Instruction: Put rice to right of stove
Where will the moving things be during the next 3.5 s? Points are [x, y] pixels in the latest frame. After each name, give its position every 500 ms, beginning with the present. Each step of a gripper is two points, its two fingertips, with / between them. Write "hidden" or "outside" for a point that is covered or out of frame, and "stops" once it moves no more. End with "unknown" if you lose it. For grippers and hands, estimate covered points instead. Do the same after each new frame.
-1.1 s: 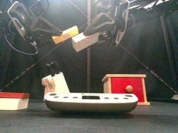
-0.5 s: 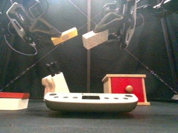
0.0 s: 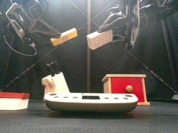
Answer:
speckled rice block: [100, 39] [113, 41] [126, 42] [140, 46] [156, 61] [170, 76] [174, 91] [172, 99]
right gripper: [98, 32]/[105, 41] [110, 34]/[118, 42] [122, 37]/[131, 42] [135, 42]/[145, 45] [150, 59]/[161, 61] [164, 75]/[174, 77] [169, 89]/[177, 91] [167, 97]/[177, 98]

